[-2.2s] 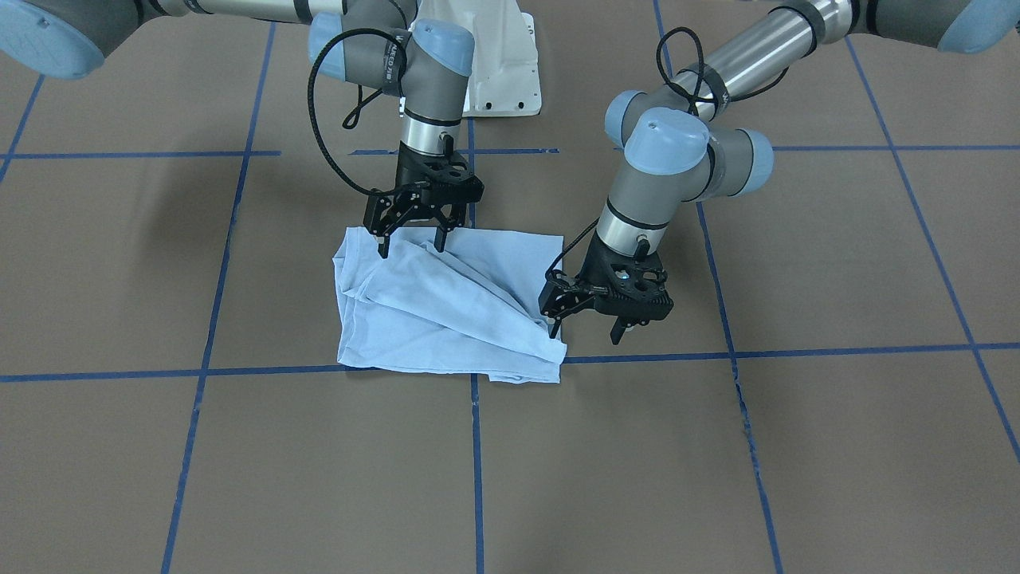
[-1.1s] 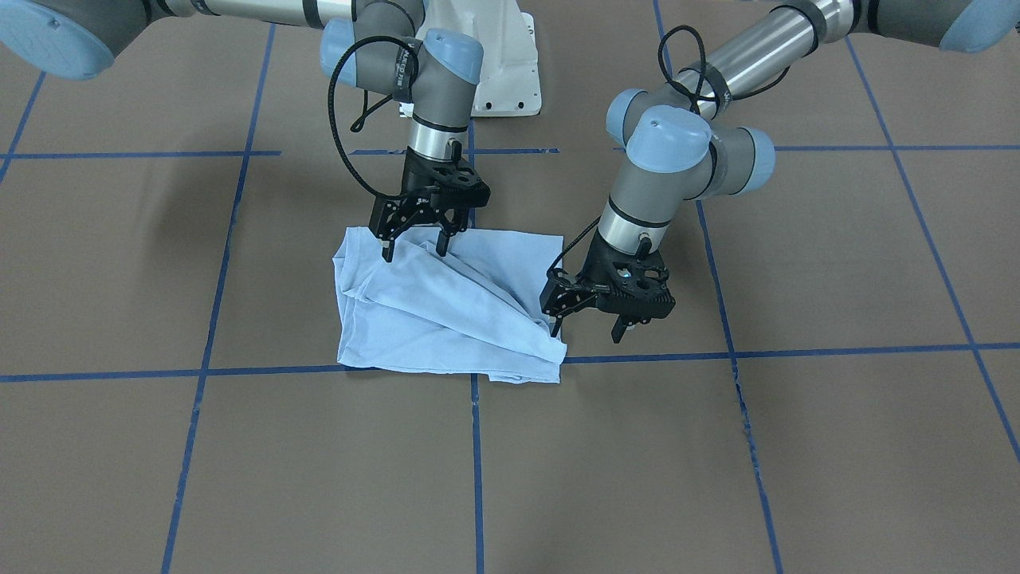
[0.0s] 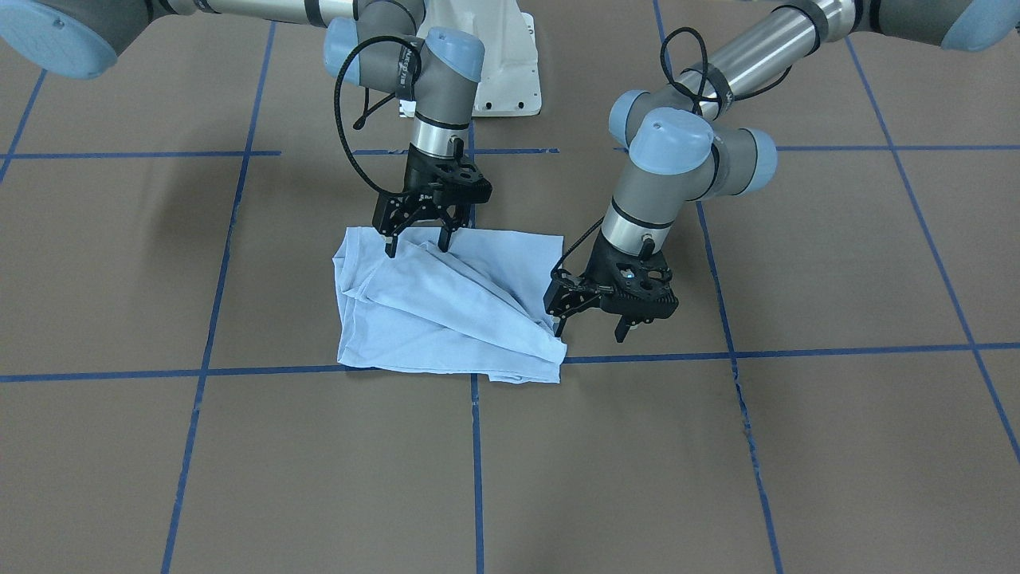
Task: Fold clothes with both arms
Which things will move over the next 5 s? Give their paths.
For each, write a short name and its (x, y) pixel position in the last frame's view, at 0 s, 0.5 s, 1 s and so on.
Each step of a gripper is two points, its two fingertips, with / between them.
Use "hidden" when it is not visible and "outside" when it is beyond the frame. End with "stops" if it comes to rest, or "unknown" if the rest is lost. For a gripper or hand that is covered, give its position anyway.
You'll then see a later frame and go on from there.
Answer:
robot's right gripper: (441, 251)/(393, 256) (435, 257)/(394, 262) (422, 265)/(407, 267) (401, 287)/(400, 287) (383, 337)/(383, 337) (401, 368)/(362, 371) (440, 339)/(378, 348) (469, 285)/(416, 296) (459, 274)/(423, 282) (455, 261)/(420, 269) (450, 261)/(420, 268)

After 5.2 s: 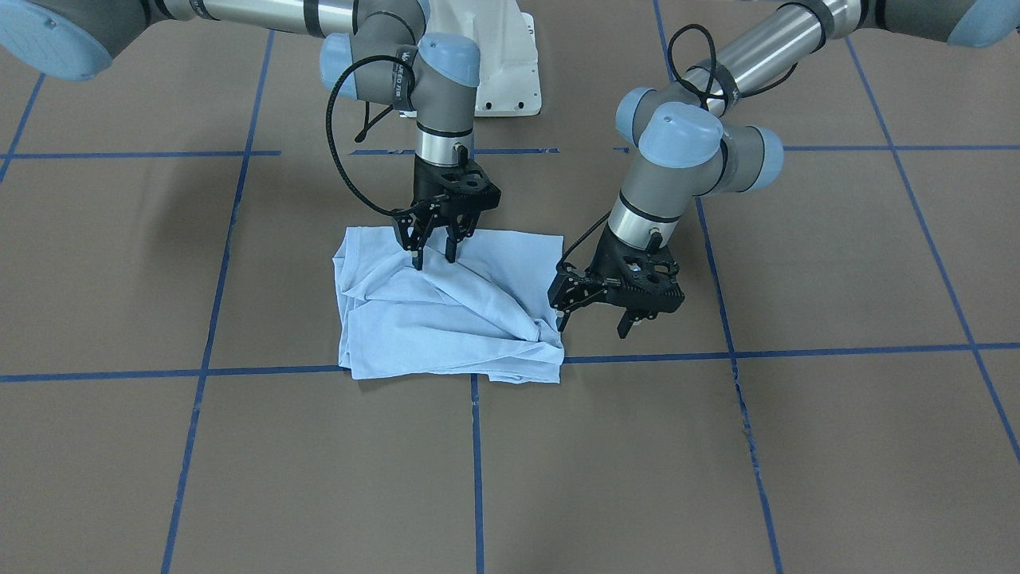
robot's left gripper: (618, 336)/(561, 328) (618, 336)/(562, 328) (619, 335)/(562, 328) (620, 335)/(564, 328) (620, 335)/(563, 328) (619, 335)/(563, 328) (616, 334)/(560, 327) (577, 340)/(522, 338) (545, 338)/(497, 337) (537, 357)/(514, 358) (541, 370)/(516, 372)
robot's right gripper: (449, 261)/(419, 268) (450, 258)/(420, 265) (441, 261)/(424, 265) (419, 278)/(419, 278) (395, 326)/(394, 326) (378, 374)/(377, 374) (391, 393)/(369, 395) (404, 390)/(334, 404) (400, 389)/(325, 404) stops

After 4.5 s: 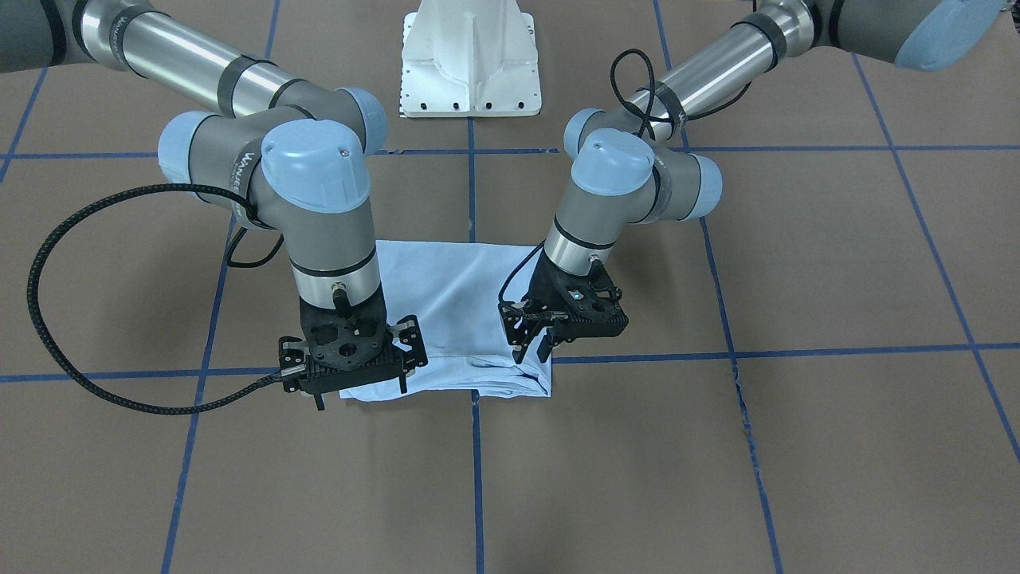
light blue garment: (440, 319) (440, 319) (440, 319) (440, 319) (440, 319) (454, 329) (470, 341) stops
robot's left gripper: (538, 358)/(516, 359) (539, 372)/(515, 374) (543, 377)/(518, 380) (541, 370)/(517, 373) (530, 366)/(519, 367) (555, 391)/(555, 391) (592, 415)/(591, 415) (621, 386)/(578, 386) (793, 315)/(719, 303) outside/(968, 248) outside
robot's right gripper: (400, 389)/(325, 404) (399, 389)/(325, 404) (398, 389)/(324, 404) (398, 389)/(324, 404) (397, 389)/(323, 404) (396, 389)/(322, 405) (393, 390)/(319, 405) (371, 386)/(296, 402) (172, 393)/(84, 420) outside outside

